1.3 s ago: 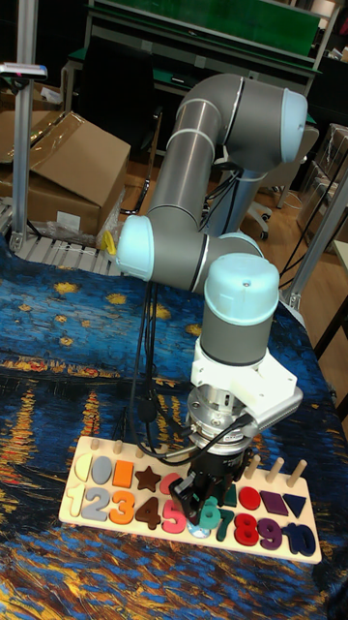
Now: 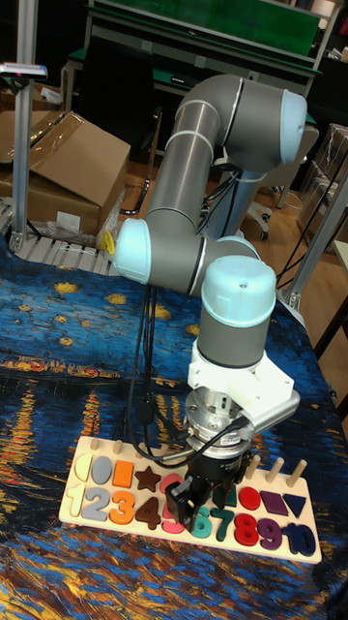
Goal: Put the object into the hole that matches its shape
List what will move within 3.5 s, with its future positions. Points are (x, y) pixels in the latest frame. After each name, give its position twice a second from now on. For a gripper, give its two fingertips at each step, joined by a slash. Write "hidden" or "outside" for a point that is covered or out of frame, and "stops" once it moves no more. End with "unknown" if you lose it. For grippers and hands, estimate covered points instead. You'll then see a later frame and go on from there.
black robot gripper: (190, 529)/(219, 506) (190, 516)/(208, 504) (187, 493)/(196, 488) (179, 455)/(186, 453) (173, 424)/(178, 425) (175, 417)/(180, 418) (174, 384)/(179, 385) (173, 363)/(179, 364)

